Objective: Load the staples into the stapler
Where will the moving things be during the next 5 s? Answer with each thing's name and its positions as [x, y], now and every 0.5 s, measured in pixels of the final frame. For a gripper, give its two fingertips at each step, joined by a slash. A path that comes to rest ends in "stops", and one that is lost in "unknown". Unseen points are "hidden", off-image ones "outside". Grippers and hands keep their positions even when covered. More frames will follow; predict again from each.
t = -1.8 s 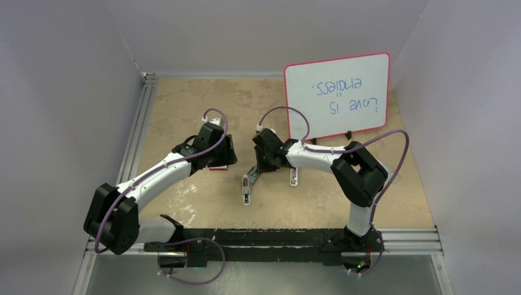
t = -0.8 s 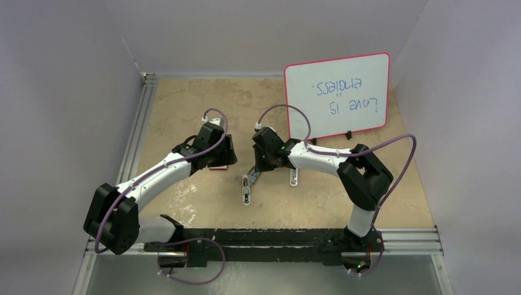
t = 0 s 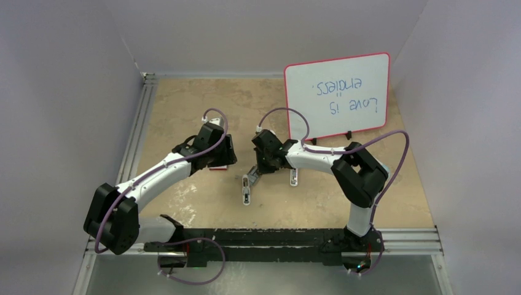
strip of staples: hidden hidden [259, 161] [254, 150] [250, 145] [251, 146] [255, 147] [255, 149] [253, 149] [249, 148] [239, 158]
robot's left gripper: [224, 161]/[236, 159] [224, 161]/[236, 159] [225, 157]/[239, 154] [243, 146]/[253, 147] [250, 138]/[251, 142] [252, 142]/[252, 145] [255, 143]/[255, 144] [256, 143]/[256, 144] [253, 144]/[254, 145] [251, 146]/[251, 146] [237, 158]/[241, 157]
robot's right gripper: [258, 172]/[260, 172] [259, 173]/[259, 173] [262, 165]/[262, 165] [252, 145]/[252, 145] [253, 144]/[253, 144] [255, 144]/[255, 144] [255, 146]/[255, 146] [254, 147]/[254, 147] [254, 148]/[254, 147] [256, 147]/[256, 147] [260, 158]/[265, 158]

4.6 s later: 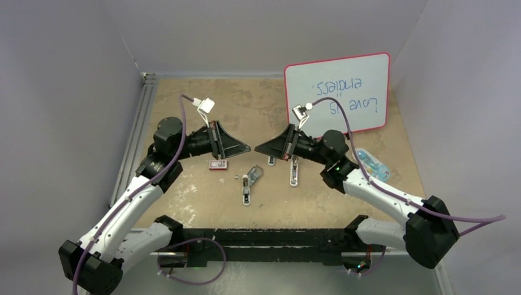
strip of staples: [247, 148] [239, 159] hidden hidden hidden hidden hidden hidden hidden hidden hidden
robot's left gripper: [249, 147]/[250, 147] [232, 161]/[237, 159] [216, 159]/[223, 156] stops
robot's right gripper: [256, 147]/[256, 147] [253, 163]/[260, 163] [248, 167]/[254, 166] [249, 170]/[254, 169] [249, 171]/[254, 170] [249, 169]/[253, 168] [250, 172]/[254, 171] stops

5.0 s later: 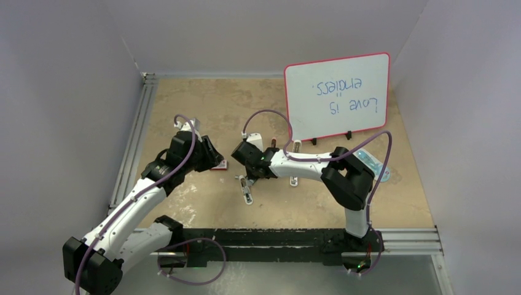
robot's right gripper: [252, 173]/[257, 172] [253, 172]/[255, 172] [259, 177]/[261, 177] [266, 190]/[269, 189] [265, 188]/[271, 187] [265, 189]/[269, 189] [265, 186]/[266, 186] [244, 189]/[246, 189] stops

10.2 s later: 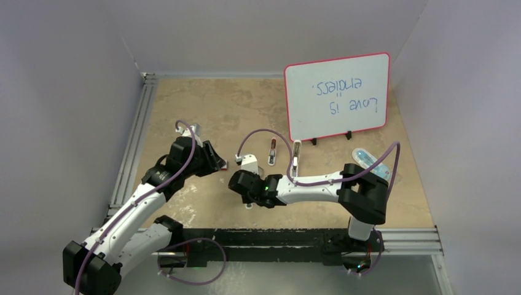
robot's left gripper: [216, 165]/[224, 162] [224, 189]/[230, 187] [238, 204]/[242, 202] [244, 206]/[245, 205] [243, 203]/[246, 201] stops

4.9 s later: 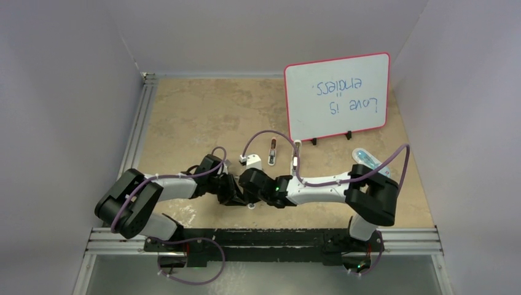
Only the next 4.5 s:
small white stapler: [249, 195] [250, 196] [251, 197] [252, 202] [254, 208] stops
robot's left gripper: [245, 203]/[247, 202] [245, 203]/[247, 202] [245, 203]/[247, 202] [246, 201]/[247, 200] [239, 195]/[241, 194] [234, 195]/[237, 193] stops
robot's right gripper: [244, 196]/[248, 194] [245, 199]/[249, 198] [245, 200]/[248, 198] [249, 205]/[252, 204] [253, 194]/[258, 192] [252, 202]/[254, 201] [249, 205]/[252, 203] [248, 209]/[251, 207] [247, 213]/[248, 212] [247, 215]/[249, 212]

